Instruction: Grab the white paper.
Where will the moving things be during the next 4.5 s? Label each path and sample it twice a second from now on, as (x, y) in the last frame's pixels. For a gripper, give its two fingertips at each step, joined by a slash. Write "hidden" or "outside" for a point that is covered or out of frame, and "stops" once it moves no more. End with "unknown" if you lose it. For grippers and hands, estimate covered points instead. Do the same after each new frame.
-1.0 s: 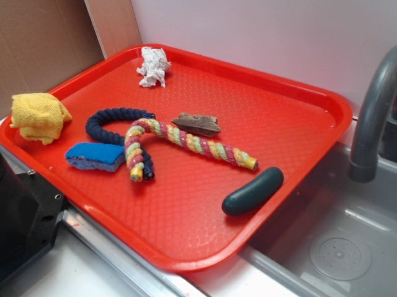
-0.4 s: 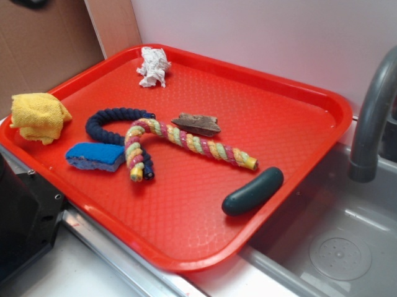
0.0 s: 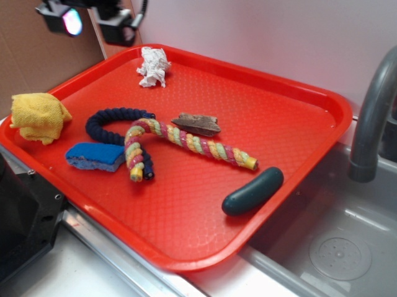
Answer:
crumpled white paper: (153, 67) (154, 67) (159, 67) (161, 67) (165, 67) (165, 67) (165, 67) (163, 67) (154, 77) (145, 58)
robot's right gripper: (72, 34)/(116, 41) (124, 48)/(163, 48) (149, 67)/(178, 67) (156, 71)/(169, 71) (140, 48)/(150, 49) (130, 44)/(153, 46) (156, 62)/(188, 67) (156, 64)/(186, 70) (147, 83)/(162, 86) (143, 69)/(154, 70)

